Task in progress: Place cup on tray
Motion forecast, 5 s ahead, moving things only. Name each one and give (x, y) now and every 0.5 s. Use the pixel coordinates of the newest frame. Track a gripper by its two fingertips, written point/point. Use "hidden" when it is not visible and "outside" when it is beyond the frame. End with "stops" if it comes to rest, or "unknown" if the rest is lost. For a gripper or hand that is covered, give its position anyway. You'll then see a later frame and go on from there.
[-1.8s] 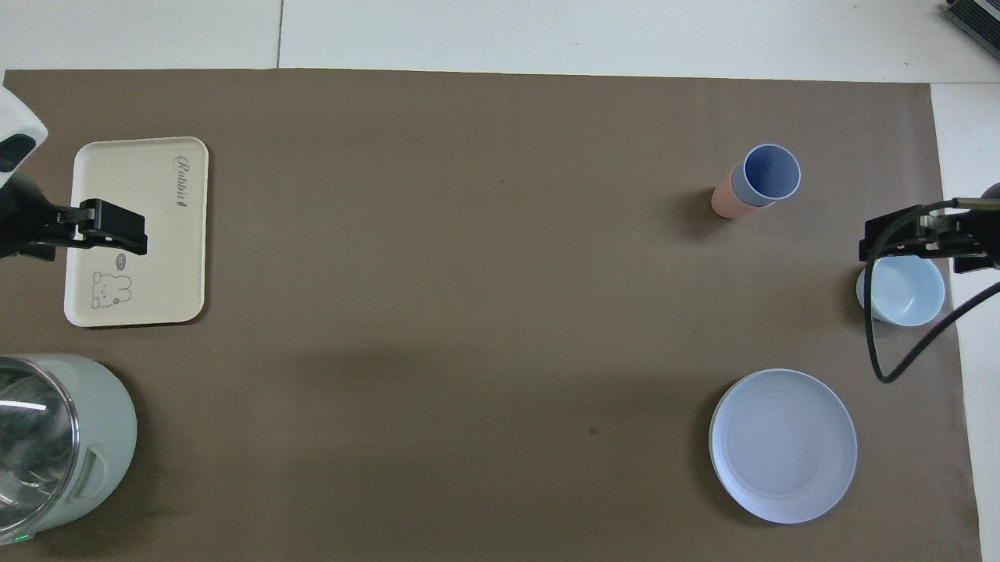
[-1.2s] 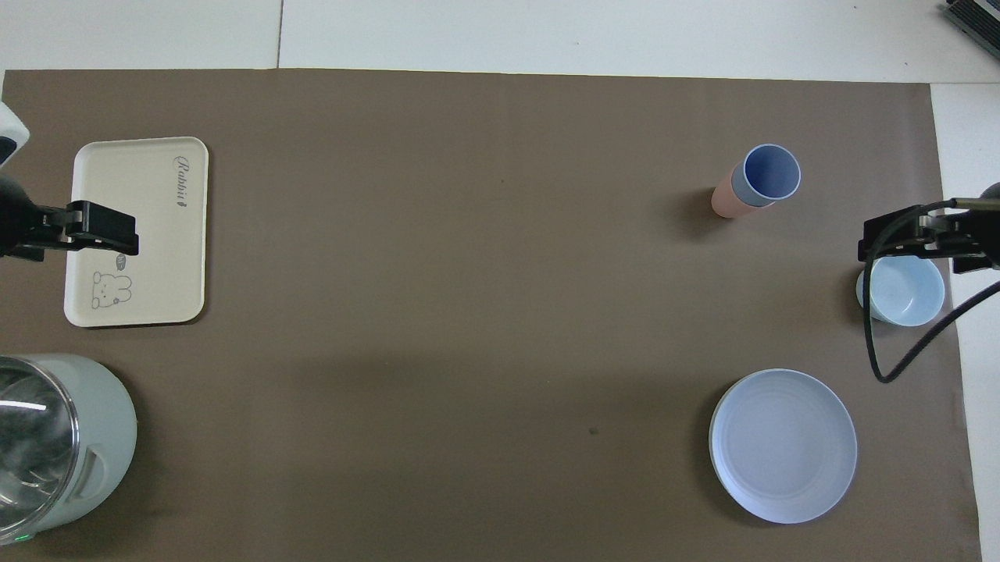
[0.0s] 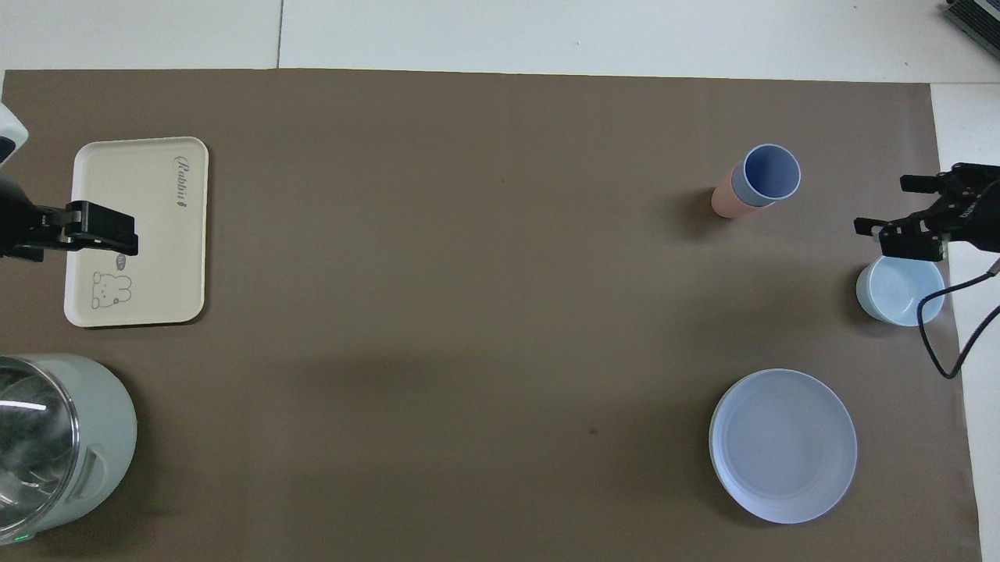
blue cup: (761, 178) (758, 175) (754, 175) (749, 181) (742, 184) (739, 173) (727, 153) (668, 170) (596, 204) (586, 211) (578, 212)
pink cup: (745, 189) (743, 188) (740, 188) (734, 191) (728, 194) (726, 187) (721, 171) (674, 186) (613, 217) (604, 224) (598, 226)
robot's left gripper: (128, 244)/(38, 251) (128, 244)/(38, 251) (128, 244)/(38, 251) (128, 244)/(38, 251) (129, 244)/(40, 251) (131, 245)/(41, 251) (205, 238)/(124, 239) (369, 176)/(317, 206) (499, 138)/(464, 175) (555, 173)/(521, 200) (545, 211)/(540, 214)
robot's right gripper: (902, 182)/(858, 222) (835, 174)/(801, 211) (778, 170)/(751, 206) (755, 176)/(731, 215) (738, 175)/(713, 217) (729, 169)/(707, 204) (737, 145)/(708, 187) (685, 170)/(650, 220) (629, 198)/(595, 251) (625, 200)/(592, 254) (619, 202)/(588, 256)

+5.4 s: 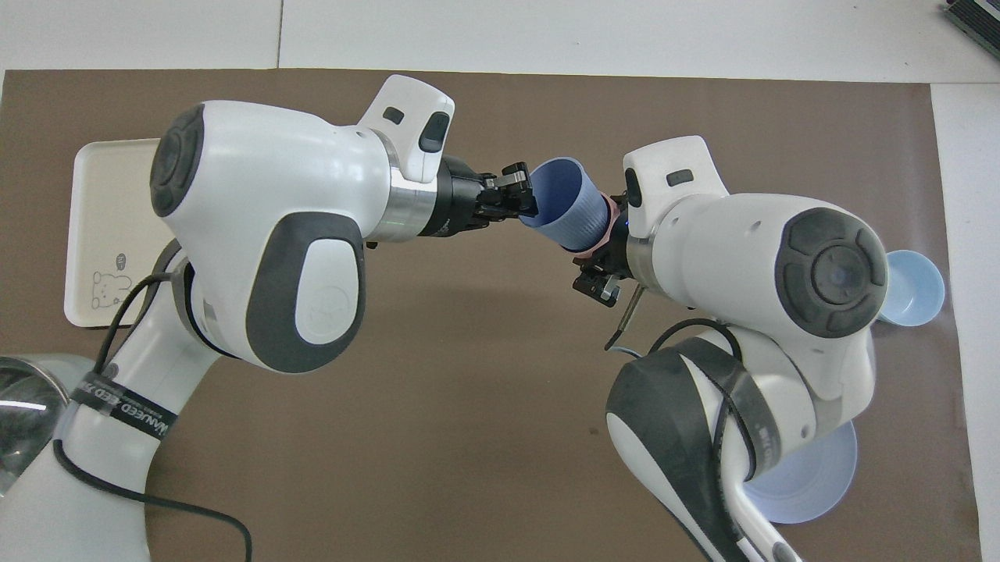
blue cup: (570, 208) (420, 135) (220, 123) (108, 172) (106, 210) stops
pink cup: (597, 226) (597, 226) (674, 180) (745, 166) (762, 188) (756, 200) stops
robot's left gripper: (529, 203)/(525, 205) (386, 127)/(382, 129) (182, 111)/(178, 112) (48, 165)/(44, 165) (69, 205)/(66, 206) (67, 193)/(48, 197) (90, 185)/(43, 192) (116, 188)/(47, 183) (127, 212)/(36, 201) (109, 255)/(10, 244) (119, 241)/(27, 234)
robot's right gripper: (616, 203)/(584, 258) (620, 203)/(587, 256) (692, 162)/(655, 211) (765, 144)/(736, 183) (761, 174)/(740, 214) (759, 180)/(738, 220) (761, 179)/(737, 225) (781, 161)/(755, 212) (842, 161)/(815, 217) (815, 172)/(771, 226) (850, 201)/(781, 228)

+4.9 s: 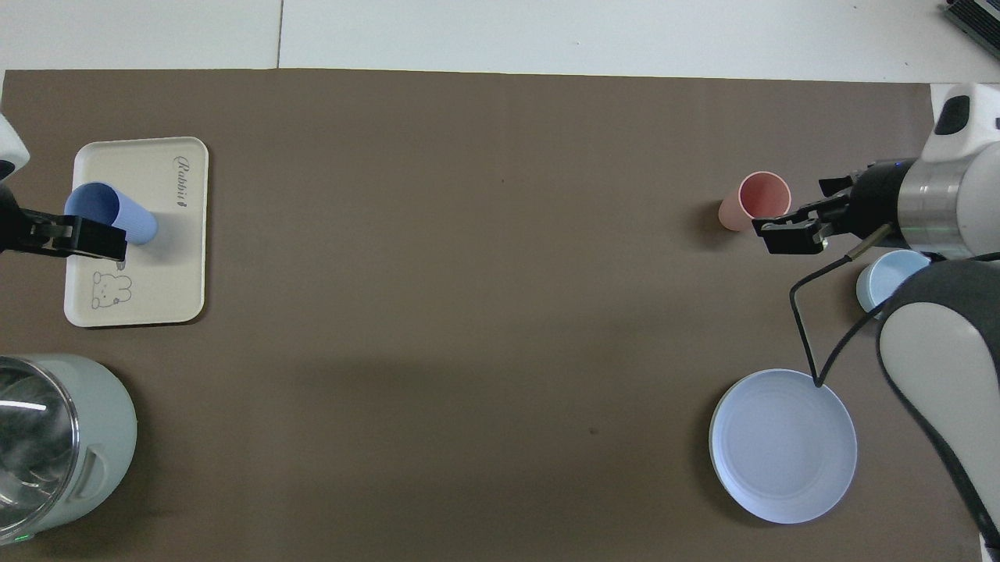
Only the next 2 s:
robot's left gripper: (115, 249)/(21, 241) (134, 230)/(45, 225) (131, 193)/(45, 189) (121, 225)/(31, 221) (105, 232)/(15, 231)
robot's right gripper: (826, 189)/(763, 224) (923, 241)/(836, 248) (955, 272)/(862, 274) (955, 272)/(864, 273) (968, 272)/(876, 271)

